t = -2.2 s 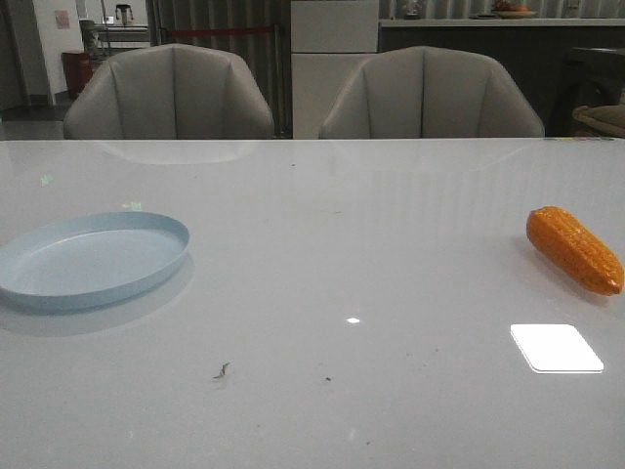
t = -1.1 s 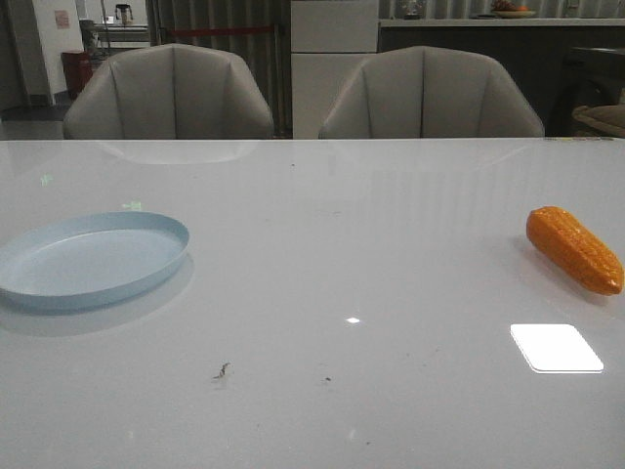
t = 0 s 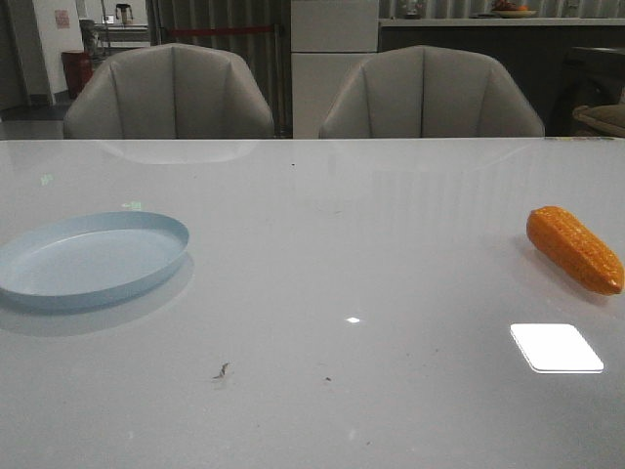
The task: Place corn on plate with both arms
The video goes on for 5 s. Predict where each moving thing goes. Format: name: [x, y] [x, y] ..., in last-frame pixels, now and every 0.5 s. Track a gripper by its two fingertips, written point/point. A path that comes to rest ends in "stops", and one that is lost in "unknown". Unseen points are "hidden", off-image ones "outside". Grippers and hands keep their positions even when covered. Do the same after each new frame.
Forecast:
light blue plate: [89, 260] [89, 260] [89, 260] [89, 260] [89, 260] [89, 260] [138, 209] [216, 140] [279, 192] [311, 247] [304, 279]
robot's left gripper: outside outside outside outside outside/[43, 238] outside/[42, 270] [36, 254]/[48, 252] [134, 156]/[143, 150] [222, 177]/[232, 173] [224, 235]/[235, 232] [201, 271]/[238, 260]

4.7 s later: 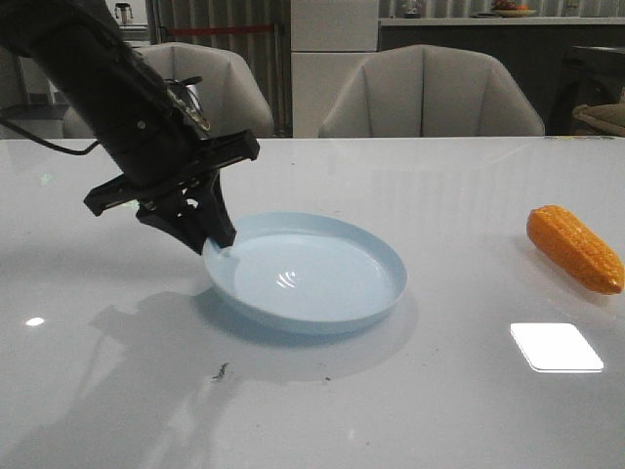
orange corn cob: [575, 249] [575, 249] [575, 249] [575, 249] [575, 249] [575, 249] [576, 249] [583, 251] [563, 233] [408, 188] [314, 249]
robot's left gripper: [217, 252]/[231, 247] [211, 214]/[248, 205] [171, 39]/[206, 41] outside outside outside stops
robot's right gripper: outside outside outside outside outside outside [601, 156]/outside [568, 249]/outside [561, 259]/[615, 263] [399, 177]/[441, 174] [267, 280]/[314, 270]

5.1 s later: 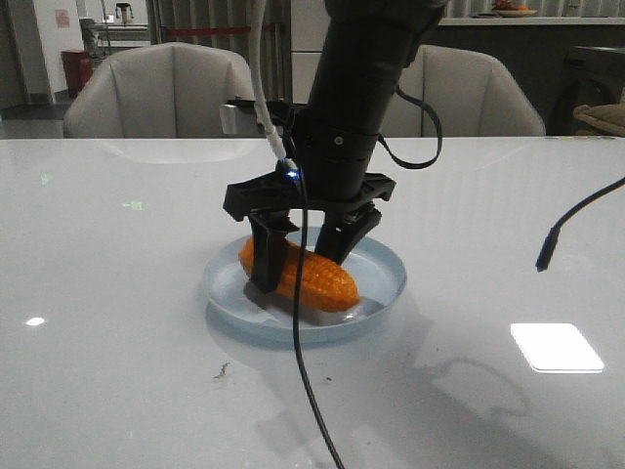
robot's right gripper: [265, 291]/[315, 280] [241, 172]/[297, 169] outside outside outside outside outside outside outside outside outside

